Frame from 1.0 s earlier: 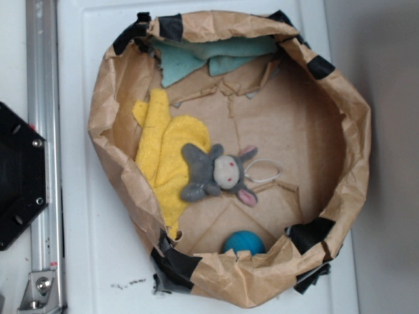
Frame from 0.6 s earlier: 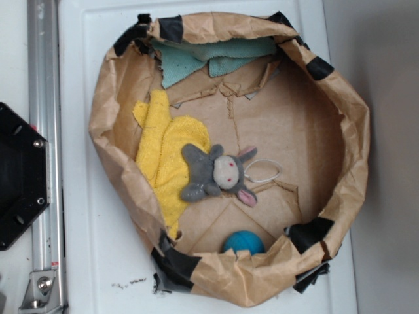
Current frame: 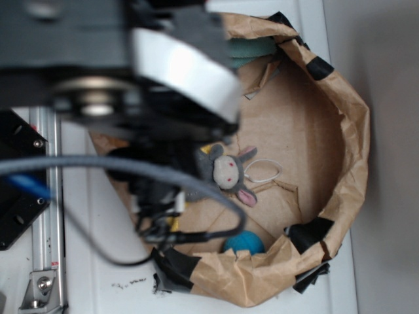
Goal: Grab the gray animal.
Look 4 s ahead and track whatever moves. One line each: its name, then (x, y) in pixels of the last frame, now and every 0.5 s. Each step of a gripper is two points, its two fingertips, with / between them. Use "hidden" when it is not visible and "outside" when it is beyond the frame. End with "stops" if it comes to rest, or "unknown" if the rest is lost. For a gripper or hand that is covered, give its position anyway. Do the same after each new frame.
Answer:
gray plush bunny: (216, 174) (216, 174) (216, 174) (213, 163) (189, 131) hidden hidden hidden hidden
black robot gripper: (141, 121)/(193, 121) (181, 141)/(223, 142) (221, 160)/(252, 164) (220, 147)/(244, 151) (203, 111)/(226, 118) (215, 141)/(237, 147) (226, 108)/(245, 113) (227, 108)/(245, 115) (234, 111)/(252, 119)

